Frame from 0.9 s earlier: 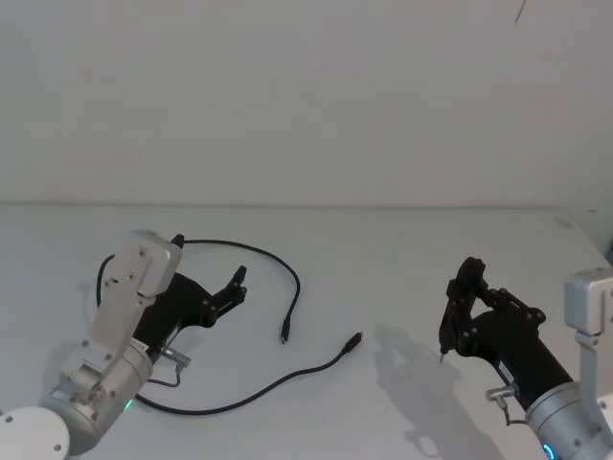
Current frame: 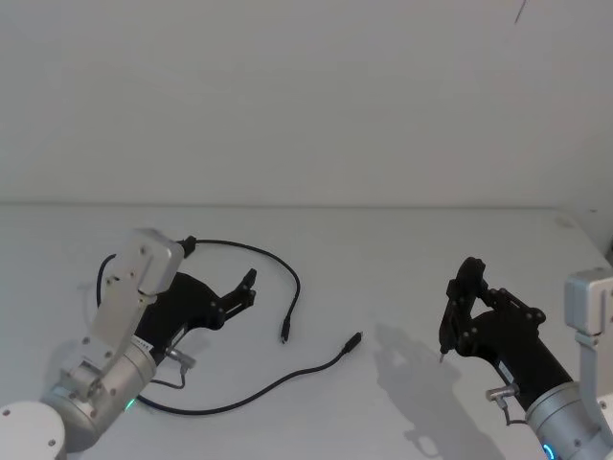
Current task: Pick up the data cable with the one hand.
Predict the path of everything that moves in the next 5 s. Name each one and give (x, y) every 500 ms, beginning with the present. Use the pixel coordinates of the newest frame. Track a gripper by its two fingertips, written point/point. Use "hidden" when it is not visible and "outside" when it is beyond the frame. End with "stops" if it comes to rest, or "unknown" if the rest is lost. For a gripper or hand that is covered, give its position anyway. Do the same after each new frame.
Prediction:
black screwdriver: (459, 306) (459, 306) (459, 306) (459, 306) (459, 306) (459, 306) (456, 304) (442, 294) (428, 284) (416, 275) (411, 271)
robot's left gripper: (195, 236)/(254, 270) (225, 257)/(278, 295) (257, 317)/(300, 362) (272, 373)/(306, 424) (278, 373)/(309, 419) (291, 367)/(308, 388) (294, 376)/(297, 379) (294, 366)/(297, 369) (293, 361)/(296, 365) stops
robot's right gripper: (455, 280)/(473, 275) (455, 280)/(473, 275) (455, 280)/(473, 275) (455, 280)/(473, 275) (455, 280)/(473, 275) (455, 280)/(473, 275) (455, 280)/(473, 275) (455, 280)/(473, 275) (446, 270)/(464, 266) (408, 244)/(425, 241) (392, 237)/(409, 235)

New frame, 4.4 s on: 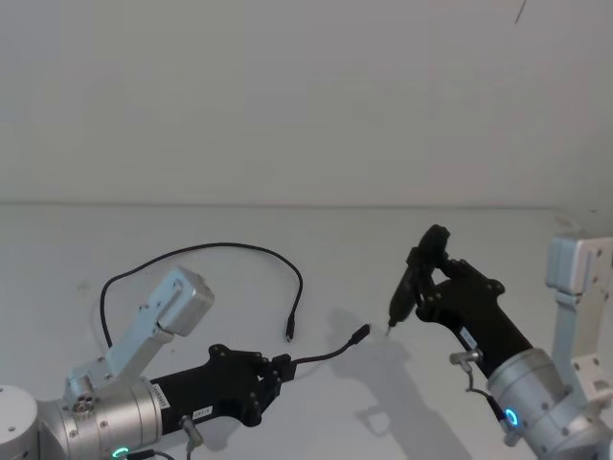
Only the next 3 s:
black screwdriver: (417, 276) (412, 272) (407, 268) (402, 264) (403, 268) (398, 271) (396, 271)
robot's right gripper: (414, 247)/(431, 244) (393, 237)/(410, 235) (394, 237)/(411, 235) (406, 235)/(422, 234) (405, 239)/(422, 238) (400, 242)/(416, 241) (398, 243)/(414, 242)

